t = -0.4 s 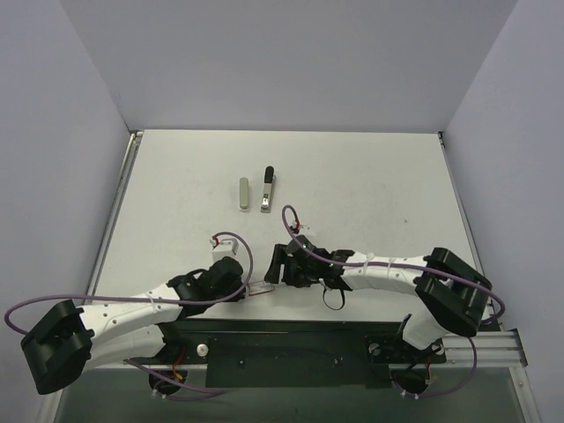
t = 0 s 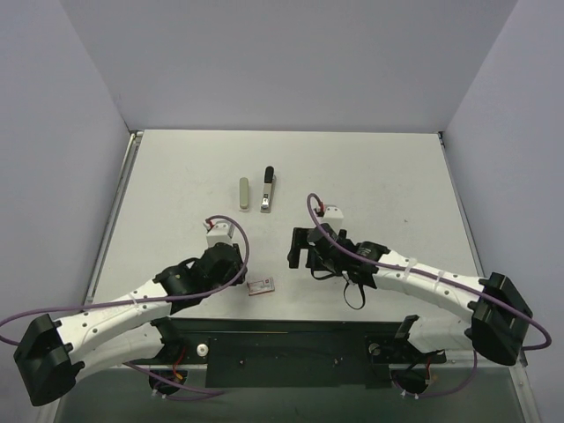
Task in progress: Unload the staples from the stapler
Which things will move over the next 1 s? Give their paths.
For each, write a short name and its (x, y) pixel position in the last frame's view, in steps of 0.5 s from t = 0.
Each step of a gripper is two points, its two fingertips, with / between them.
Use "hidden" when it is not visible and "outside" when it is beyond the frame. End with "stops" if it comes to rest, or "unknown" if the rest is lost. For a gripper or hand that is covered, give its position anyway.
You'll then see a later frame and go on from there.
robot's left gripper: (237, 268)/(245, 268) (228, 248)/(253, 249) (226, 223)/(253, 227)
robot's right gripper: (290, 257)/(320, 257) (327, 246)/(362, 245) (351, 225)/(389, 227)

